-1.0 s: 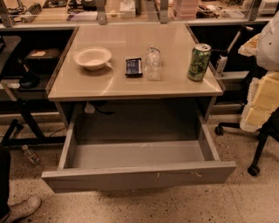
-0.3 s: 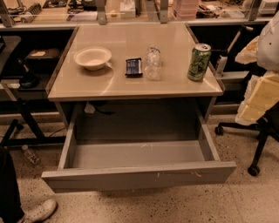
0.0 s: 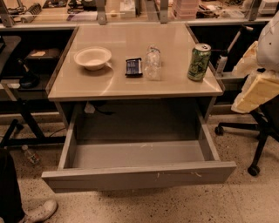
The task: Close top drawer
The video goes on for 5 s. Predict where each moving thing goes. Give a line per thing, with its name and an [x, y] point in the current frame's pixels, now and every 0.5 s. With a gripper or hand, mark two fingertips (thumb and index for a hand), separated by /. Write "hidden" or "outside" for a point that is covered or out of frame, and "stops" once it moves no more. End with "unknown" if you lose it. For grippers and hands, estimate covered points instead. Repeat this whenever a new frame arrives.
gray wooden drawer: [139, 148] [139, 148] [139, 148] [139, 148] [139, 148] [139, 148] [139, 148] [139, 148] [139, 148] [138, 144] [138, 139]
yellow padded robot gripper: [233, 73]/[234, 109] [232, 86]/[233, 95] [232, 88]/[233, 93] [233, 126]/[235, 131] [228, 156]/[229, 162] [219, 183]/[220, 189] [210, 197]/[212, 203] [191, 190]/[193, 195] [178, 179]/[180, 184] [174, 172]/[176, 176] [170, 165]/[171, 169]

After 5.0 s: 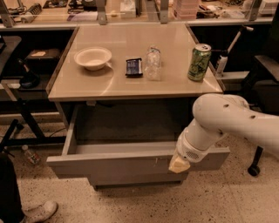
gray wooden drawer: [138, 139] [138, 134] [138, 132] [138, 131] [138, 131] [137, 126] [137, 122] [137, 119] [136, 116] stops
yellow padded robot gripper: [170, 165]/[171, 169] [167, 155]/[169, 159] [167, 149]/[168, 153] [166, 147]/[168, 150] [166, 148]/[167, 152] [166, 143]/[167, 146] [166, 135]/[168, 139] [166, 130]/[168, 133] [166, 126]/[167, 130] [171, 127]/[172, 130] [187, 135]/[189, 139]
human hand: outside outside outside outside [0, 135]/[6, 139] [1, 121]/[7, 125] [3, 117]/[10, 122] [5, 116]/[13, 120] [6, 113]/[14, 117] outside outside

